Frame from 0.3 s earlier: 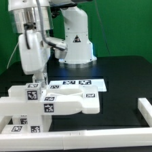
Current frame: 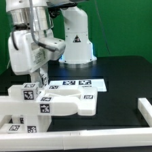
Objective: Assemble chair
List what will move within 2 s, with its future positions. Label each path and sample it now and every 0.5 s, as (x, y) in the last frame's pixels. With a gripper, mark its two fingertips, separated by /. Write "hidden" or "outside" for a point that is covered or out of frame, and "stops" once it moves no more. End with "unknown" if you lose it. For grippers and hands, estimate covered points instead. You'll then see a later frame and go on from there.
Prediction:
gripper: (43, 82)/(39, 85) (45, 81)/(37, 87) (45, 65)/(35, 70) (46, 59)/(35, 63) (46, 60)/(35, 64)

